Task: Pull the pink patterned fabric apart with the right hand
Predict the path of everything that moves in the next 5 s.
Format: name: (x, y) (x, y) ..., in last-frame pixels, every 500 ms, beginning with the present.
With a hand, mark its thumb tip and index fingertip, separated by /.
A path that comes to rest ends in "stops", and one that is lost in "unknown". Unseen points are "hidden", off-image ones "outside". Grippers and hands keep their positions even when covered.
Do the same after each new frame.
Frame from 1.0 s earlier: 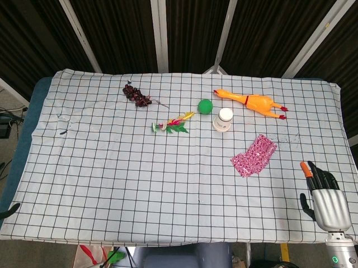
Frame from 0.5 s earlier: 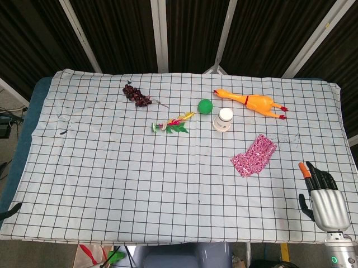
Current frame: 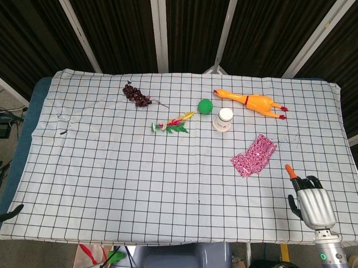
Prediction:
pink patterned card: (243, 165) (243, 165) (243, 165) (243, 165) (243, 165) (238, 168) (233, 172) (229, 177) stops
right robot hand: (290, 195)/(287, 165) (270, 189)/(263, 161) (263, 187)/(253, 164) (257, 187)/(245, 166) (252, 186)/(241, 167) (249, 189)/(236, 170) (244, 192)/(232, 174) (239, 196)/(226, 178) (239, 195)/(226, 176) (252, 184)/(241, 163) (256, 180)/(246, 162)

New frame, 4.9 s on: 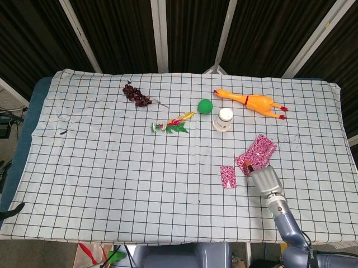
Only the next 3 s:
pink patterned card: (246, 165) (245, 164) (234, 158) (224, 152) (217, 147) stops
right robot hand: (257, 180)/(247, 162) (253, 181)/(244, 161) (242, 175)/(232, 156) (230, 168)/(222, 150) (221, 161)/(214, 143) (233, 168)/(224, 144) (278, 193)/(274, 162)

